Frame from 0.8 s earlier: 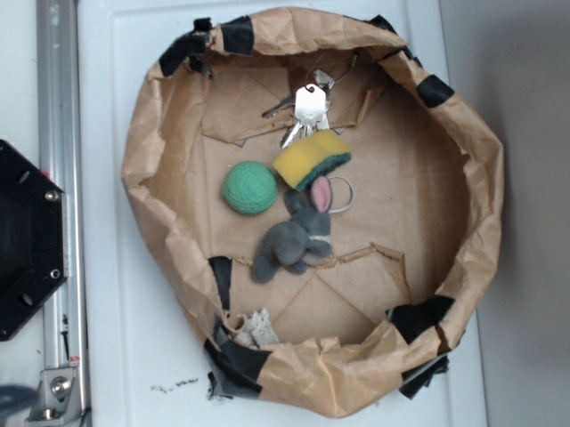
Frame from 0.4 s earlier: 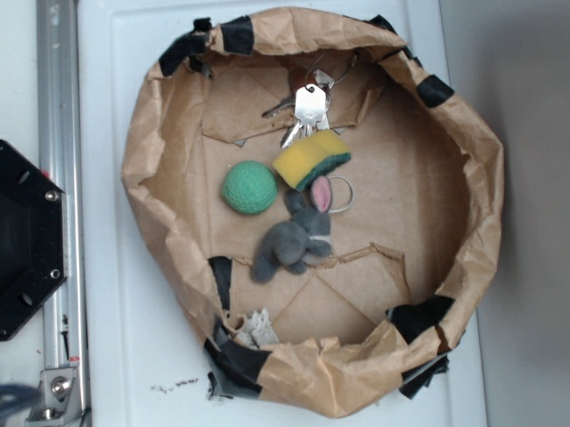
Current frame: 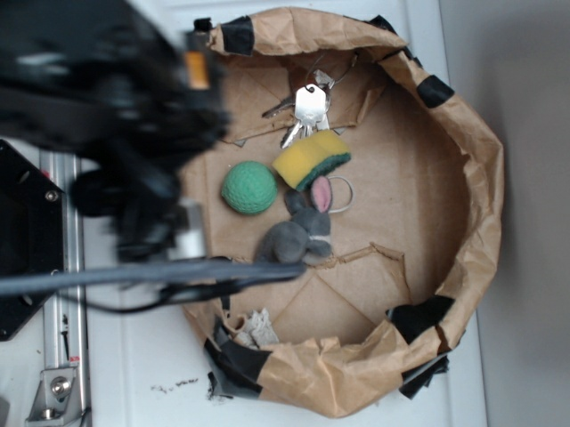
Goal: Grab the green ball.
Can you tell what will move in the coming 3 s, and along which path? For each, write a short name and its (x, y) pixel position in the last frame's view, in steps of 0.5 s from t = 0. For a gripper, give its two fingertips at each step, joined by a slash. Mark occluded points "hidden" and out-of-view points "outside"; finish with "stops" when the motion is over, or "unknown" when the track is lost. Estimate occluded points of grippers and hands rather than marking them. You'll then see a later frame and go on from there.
green ball: (249, 188) hidden hidden hidden hidden hidden (248, 130)
yellow and green sponge: (312, 159) (318, 159) (325, 159) (331, 158) stops
gray plush bunny: (295, 231) (301, 231) (308, 230) (315, 230) stops
black robot gripper: (147, 156)/(198, 142) (174, 163)/(229, 150) (201, 170)/(260, 157) (228, 177)/(290, 165) (227, 161)/(292, 149) (221, 133)/(285, 135) (221, 107)/(280, 145)

